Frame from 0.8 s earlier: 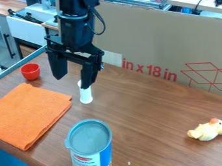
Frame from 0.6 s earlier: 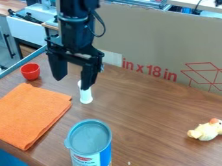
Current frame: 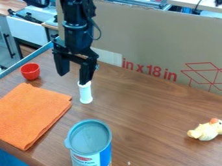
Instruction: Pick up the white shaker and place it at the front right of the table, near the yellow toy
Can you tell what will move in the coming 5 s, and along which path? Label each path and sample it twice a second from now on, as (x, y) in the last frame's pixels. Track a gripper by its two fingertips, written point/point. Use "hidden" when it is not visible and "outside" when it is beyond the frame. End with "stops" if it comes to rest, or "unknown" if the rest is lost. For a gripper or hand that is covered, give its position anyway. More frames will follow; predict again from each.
white shaker: (85, 91) (85, 91) (85, 91) (85, 91) (84, 91) (104, 75) (127, 77) (151, 107) (173, 148) (181, 165) (181, 165)
black robot gripper: (63, 74)/(84, 83) (68, 77)/(86, 86) (71, 80)/(88, 89) (73, 84)/(88, 92) (76, 88)/(87, 94) (95, 72)/(108, 79) (116, 73)/(131, 82) (140, 102)/(156, 114) (161, 145)/(180, 151) (161, 165)/(190, 165) (153, 137)/(186, 163)

